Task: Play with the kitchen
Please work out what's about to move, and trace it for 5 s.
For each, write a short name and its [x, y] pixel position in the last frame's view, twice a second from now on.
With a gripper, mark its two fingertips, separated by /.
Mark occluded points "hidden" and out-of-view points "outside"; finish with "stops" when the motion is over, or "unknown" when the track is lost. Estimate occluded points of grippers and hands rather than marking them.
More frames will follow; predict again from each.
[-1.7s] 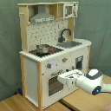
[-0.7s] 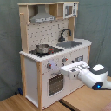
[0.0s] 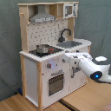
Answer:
white robot gripper: [66, 51]/[76, 50] [69, 43]/[78, 44] [70, 37]/[77, 39] [70, 30]/[76, 35] [71, 23]/[76, 29] [73, 20]/[77, 26] [79, 16]/[81, 24] [87, 12]/[87, 21] [91, 11]/[91, 20] [93, 11]/[94, 19] [94, 10]/[94, 18]

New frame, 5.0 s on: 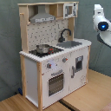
white toy microwave door: [70, 10] [70, 10] [70, 10] [70, 10] [70, 10] [70, 10] [70, 10] [70, 10] [69, 10] [68, 10] [67, 10]
white robot gripper: [94, 10]/[94, 18] [93, 9]/[93, 18] [94, 9]/[93, 18] [94, 9]/[93, 18] [91, 9]/[90, 18] [86, 8]/[86, 17] [82, 7]/[81, 16] [76, 9]/[75, 18] [70, 10]/[69, 19] [65, 9]/[65, 18] [62, 7]/[63, 16]

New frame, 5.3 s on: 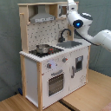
white robot gripper: [66, 7]/[66, 16] [69, 8]/[69, 17] [70, 9]/[70, 18] [67, 13]/[67, 22] [60, 20]/[61, 29] [56, 24]/[58, 33] [53, 25]/[55, 34] [50, 26]/[52, 36] [47, 29]/[49, 40] [46, 31]/[50, 42] [46, 33]/[51, 43]

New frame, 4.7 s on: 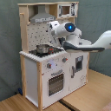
white robot gripper: [46, 32]/[50, 42] [46, 33]/[51, 43] [46, 35]/[52, 44] [47, 38]/[54, 46] [47, 41]/[56, 48] [47, 42]/[56, 48] [46, 44]/[56, 50] [45, 46]/[56, 51] [44, 47]/[55, 52] [44, 48]/[55, 52] [44, 49]/[55, 53]

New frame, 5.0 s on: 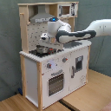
small steel pot: [43, 49] [44, 48] [47, 47] [51, 45] [55, 44] [58, 43] [61, 43] [64, 43] [66, 43] [69, 43] [71, 42]
white robot gripper: [44, 49]/[55, 53] [47, 50]/[52, 51] [52, 49]/[54, 49] [56, 46]/[58, 46] [60, 45]/[62, 45] [63, 44]/[65, 44] [66, 44]/[68, 44] [69, 44]/[71, 44] [71, 44]/[73, 44] [74, 44]/[76, 44] [76, 43]/[78, 43]

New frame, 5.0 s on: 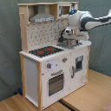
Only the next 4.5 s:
small steel pot: [71, 42] [74, 42] [74, 42] [75, 42] [73, 42] [70, 43] [68, 44] [67, 45] [67, 45] [67, 46]
white robot gripper: [76, 43]/[78, 43] [78, 43]/[80, 43] [79, 43]/[81, 43] [78, 44]/[81, 44] [76, 45]/[79, 45] [74, 45]/[76, 46] [72, 46]/[74, 46] [71, 46]/[73, 47] [69, 46]/[74, 47] [66, 44]/[74, 47]

